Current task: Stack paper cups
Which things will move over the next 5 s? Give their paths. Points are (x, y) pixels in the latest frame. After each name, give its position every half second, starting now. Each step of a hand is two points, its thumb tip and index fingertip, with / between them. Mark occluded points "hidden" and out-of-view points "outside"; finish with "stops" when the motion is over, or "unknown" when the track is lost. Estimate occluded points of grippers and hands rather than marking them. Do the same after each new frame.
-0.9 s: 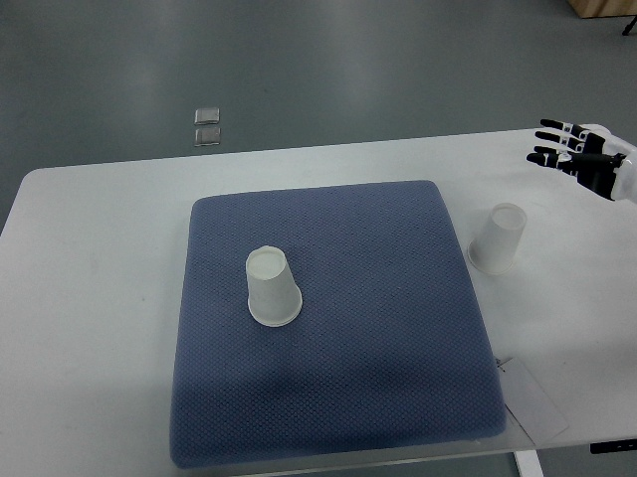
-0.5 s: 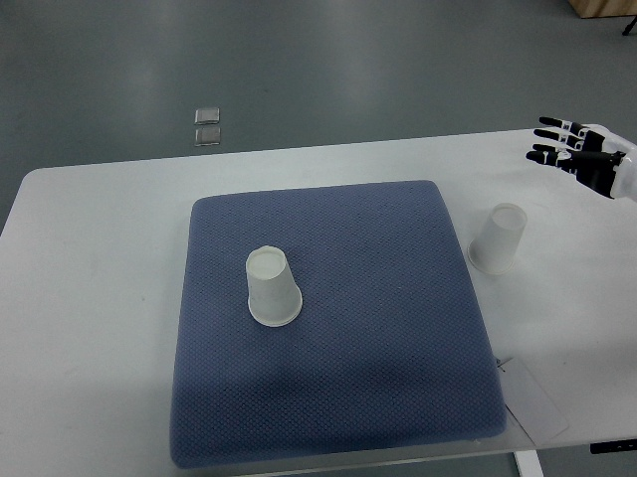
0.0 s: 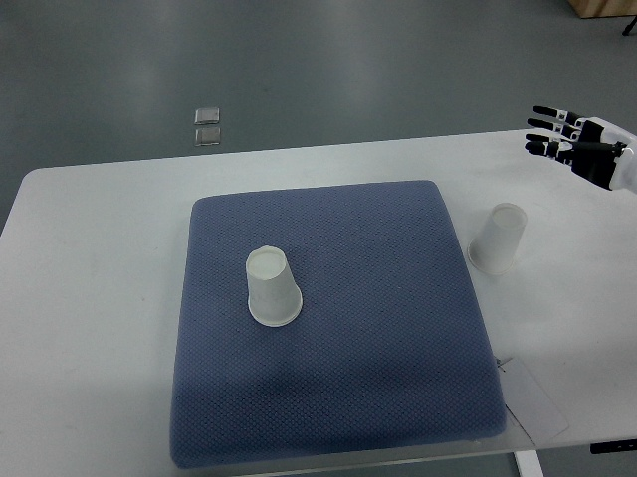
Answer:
white paper cup: (497, 240) (497, 240) (497, 240) (497, 240) (497, 240) (497, 240) (496, 235) (495, 223) (428, 194) (345, 160) (293, 204)
white and black robot hand: (557, 149)/(533, 109) (559, 146)/(532, 104) (554, 150)/(521, 103) (524, 181)/(495, 123) (500, 223)/(472, 158) (509, 245)/(473, 189) (509, 242)/(479, 200) (506, 223)/(484, 191) (442, 192)/(414, 161) (363, 157)/(325, 125) (311, 198)/(268, 171)

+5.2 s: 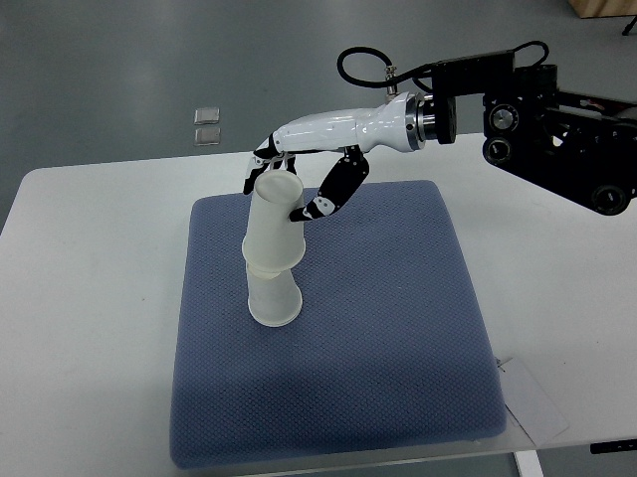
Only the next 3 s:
white paper cup: (274, 224) (271, 233) (272, 253) (272, 274) (273, 282) stops
white and black robot hand: (291, 217)/(246, 192) (284, 229)/(240, 206) (284, 235)/(231, 207) (284, 241)/(223, 207) (308, 209)/(254, 166) (393, 119)/(386, 69) (459, 130)/(475, 99)

